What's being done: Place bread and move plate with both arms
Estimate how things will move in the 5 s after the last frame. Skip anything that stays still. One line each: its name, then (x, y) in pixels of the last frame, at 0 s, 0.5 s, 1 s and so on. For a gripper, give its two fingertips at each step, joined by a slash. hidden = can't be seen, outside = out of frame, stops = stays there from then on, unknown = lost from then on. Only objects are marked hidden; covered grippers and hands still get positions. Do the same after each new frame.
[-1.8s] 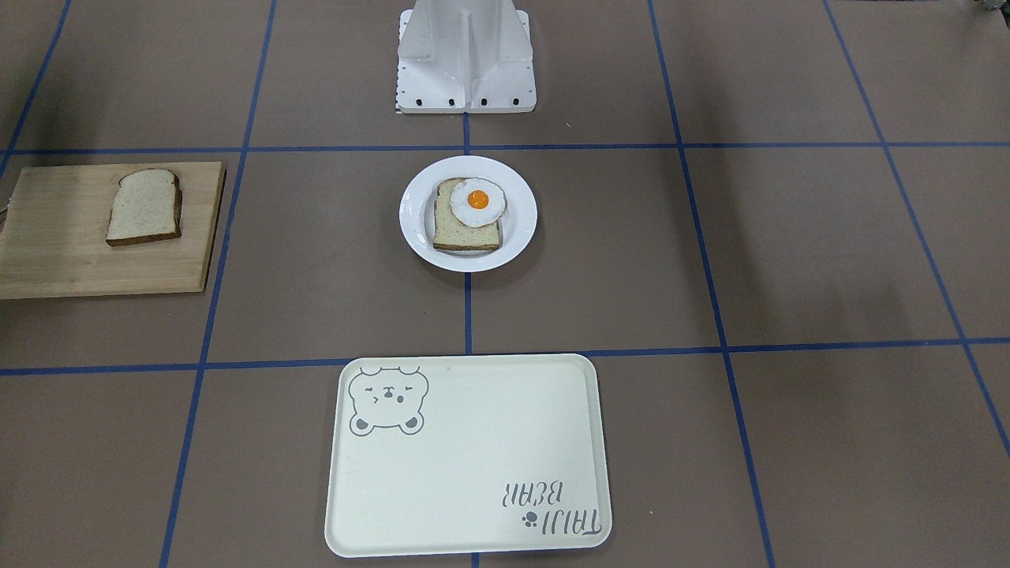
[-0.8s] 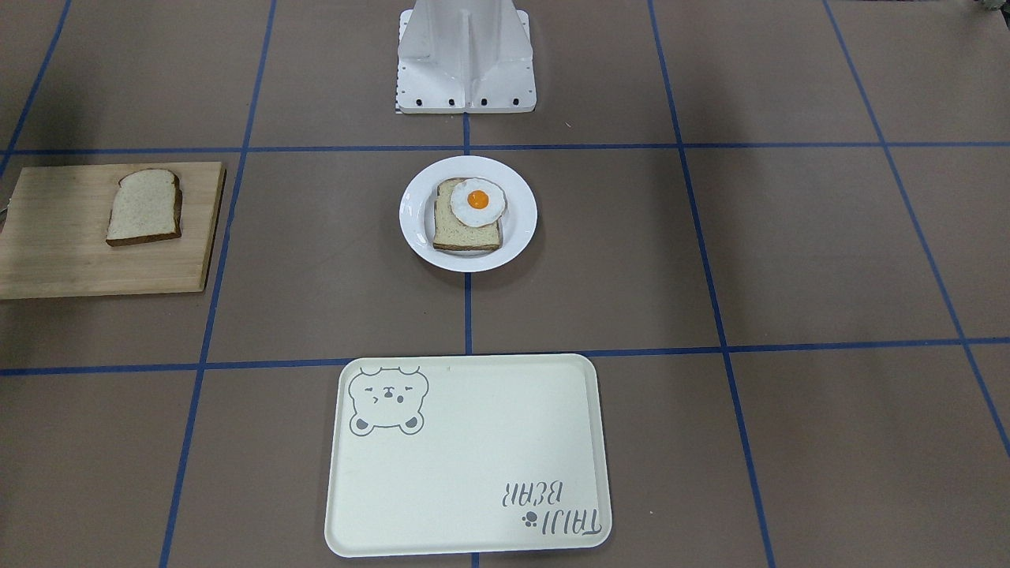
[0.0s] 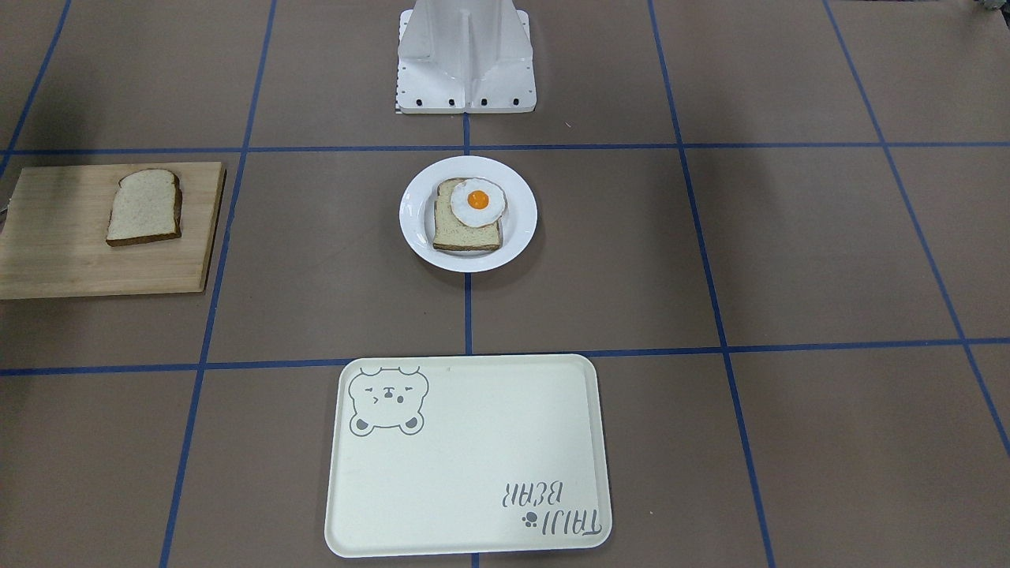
robot's right gripper: outside outside (74, 223)/(20, 231) (131, 225)/(86, 232) (139, 225)/(99, 231) (132, 229)/(93, 235) (128, 232)/(108, 236) (135, 231)/(119, 234) (131, 230)/(124, 231) (106, 225)/(106, 225) (107, 232)/(105, 232)

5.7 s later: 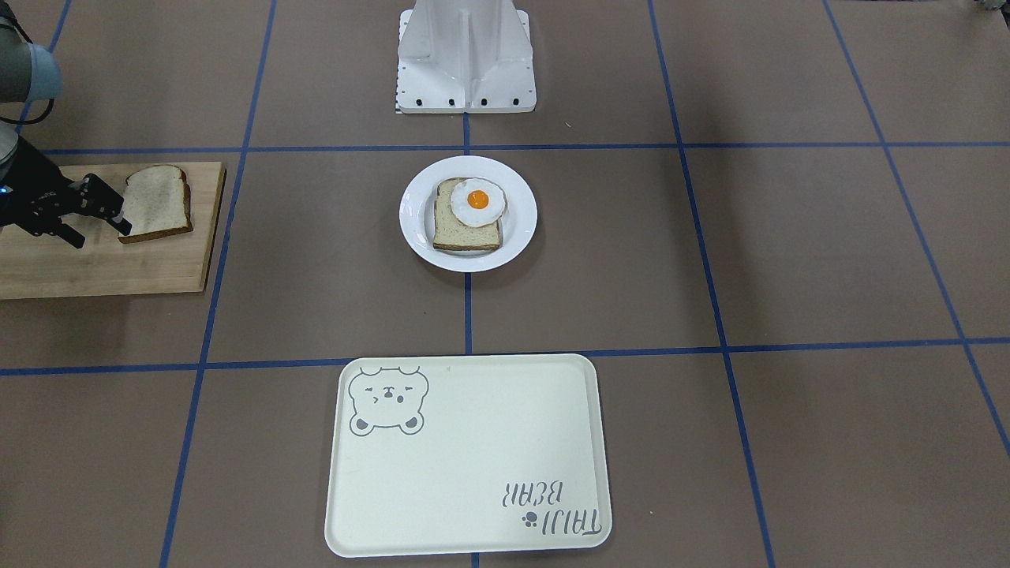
bread slice with dark crust: (155, 204) (155, 204) (155, 204) (158, 202) (161, 203) (157, 203) (147, 201) (235, 200) (400, 200) (437, 198) (457, 196)
robot's right gripper: (133, 232)/(89, 244) (145, 234)/(116, 242) (150, 234)/(122, 242) (138, 234)/(130, 237) (135, 229)/(128, 231) (117, 221)/(112, 223) (99, 208)/(94, 210) (181, 227)/(177, 230) (371, 217)/(366, 220) (444, 199)/(440, 202) (450, 204)/(445, 207)

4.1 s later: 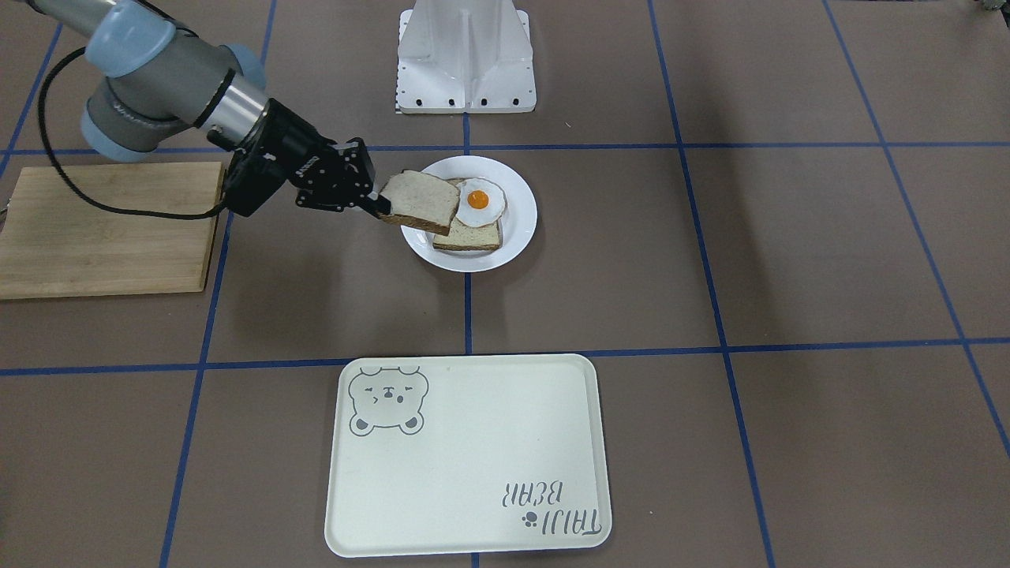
bread slice with dark crust: (420, 200) (440, 198) (460, 195) (475, 196) (484, 201) stops
robot's left gripper: outside outside outside outside outside outside (950, 187)/(908, 157) (807, 217)/(770, 189) (666, 217)/(630, 192) (620, 212)/(586, 191) (577, 206)/(551, 189)
robot's right gripper: (389, 212)/(384, 215) (446, 200)/(441, 203) (450, 205)/(445, 208) (452, 214)/(447, 218) (452, 227)/(410, 252) (344, 271)/(287, 290) (158, 321)/(87, 332) outside outside outside outside

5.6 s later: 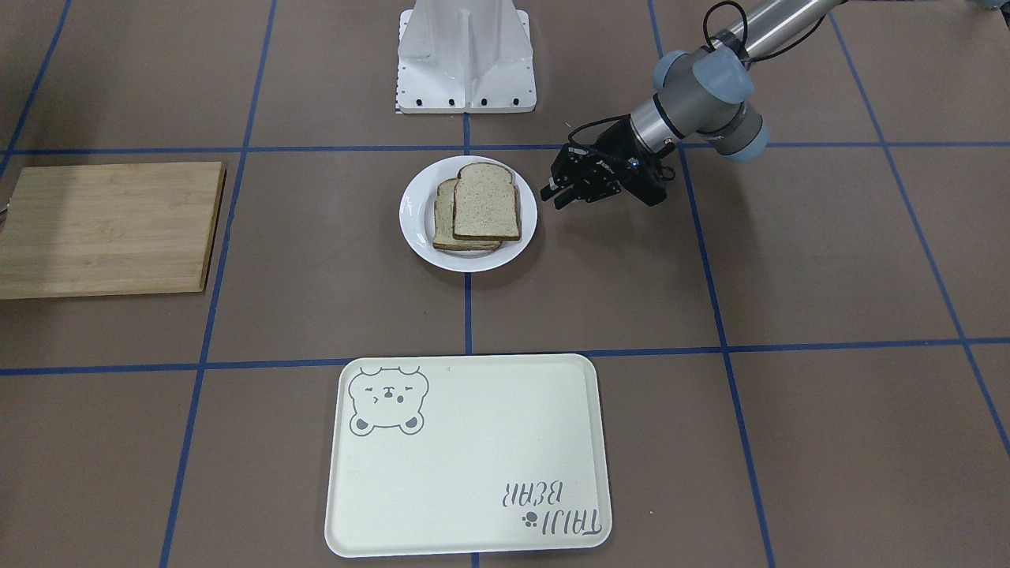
bread slice with dark crust: (486, 202) (486, 202) (484, 202) (479, 199) (465, 201) (455, 221) (458, 299) (461, 377) (462, 420) (466, 439) (475, 437)
round white plate: (467, 213) (467, 213) (466, 213) (461, 212) (450, 214) (442, 236) (449, 316) (456, 397) (459, 438) (463, 456) (467, 458)
yellowish bread slice: (467, 216) (467, 216) (466, 216) (460, 213) (449, 216) (442, 238) (449, 320) (456, 403) (460, 444) (464, 461) (467, 462)
robot's left gripper: (551, 204)/(538, 196) (540, 205)/(528, 198) (526, 201)/(514, 194) (517, 198)/(513, 195) (506, 188)/(504, 186) (492, 196)/(490, 195) (494, 233)/(493, 233) (488, 320)/(487, 321) (487, 379)/(486, 380) (491, 384)/(486, 387) (522, 351)/(496, 361)

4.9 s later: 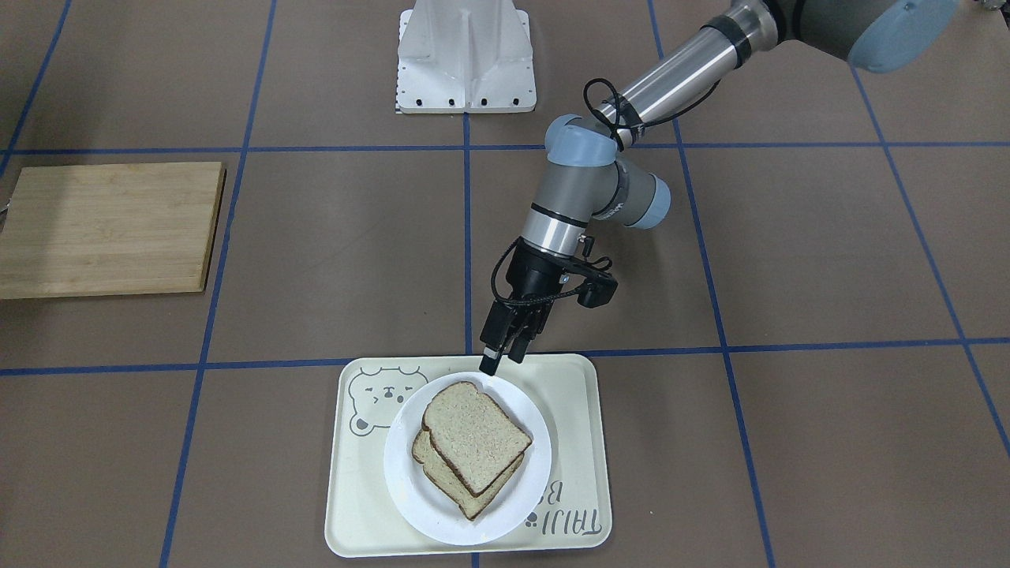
robot's left gripper: (516, 362)/(493, 372) (539, 313)/(506, 315) (598, 291)/(549, 275) (721, 300)/(660, 281) (938, 299)/(865, 271) outside/(984, 231) outside/(1008, 183) outside/(1008, 161) stops

